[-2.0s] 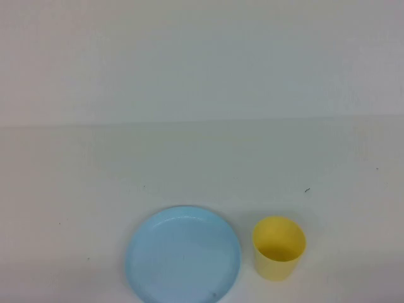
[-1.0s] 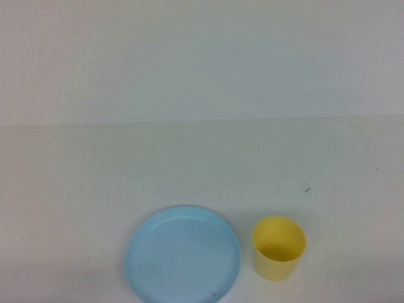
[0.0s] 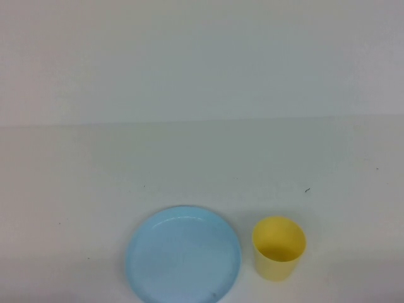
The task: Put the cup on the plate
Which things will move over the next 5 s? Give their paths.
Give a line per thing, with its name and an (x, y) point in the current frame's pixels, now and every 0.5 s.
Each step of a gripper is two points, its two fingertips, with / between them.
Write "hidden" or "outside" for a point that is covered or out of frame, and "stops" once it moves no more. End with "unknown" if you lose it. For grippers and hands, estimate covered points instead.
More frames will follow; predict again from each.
light blue plate: (183, 258) (183, 258) (183, 258) (183, 258) (183, 258) (183, 258) (183, 258) (183, 258) (177, 259) (194, 258) (200, 264)
robot's left gripper: outside outside outside outside (7, 257)/(22, 258) (87, 238)/(109, 243) (108, 238)/(130, 245) (126, 253)/(145, 261) (131, 244)/(131, 244) (157, 223)/(158, 223) (146, 197)/(158, 204)

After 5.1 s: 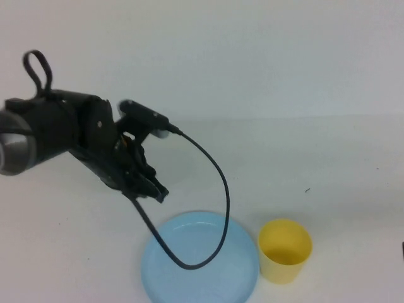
yellow cup: (284, 251) (284, 251) (284, 251) (262, 250) (225, 248) (195, 247) (197, 250) (199, 253) stops
robot's left gripper: (141, 180)/(144, 182) (73, 150)/(74, 150) (0, 220)/(0, 220) outside outside outside outside outside outside outside outside
robot's right gripper: outside (329, 211)/(352, 199) (294, 232)/(313, 220) (298, 241)/(300, 239) (257, 179)/(258, 177) (205, 231)/(206, 230) (209, 230)/(210, 229) (206, 241)/(215, 233) (198, 181)/(215, 166) (288, 71)/(290, 70) (381, 213)/(381, 213)

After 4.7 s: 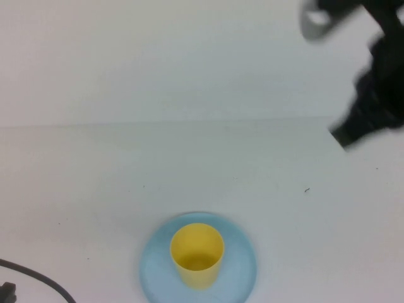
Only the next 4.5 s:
robot's right gripper: (352, 111)/(352, 110) (364, 239)/(364, 239) (344, 253)/(344, 253) outside outside outside outside stops

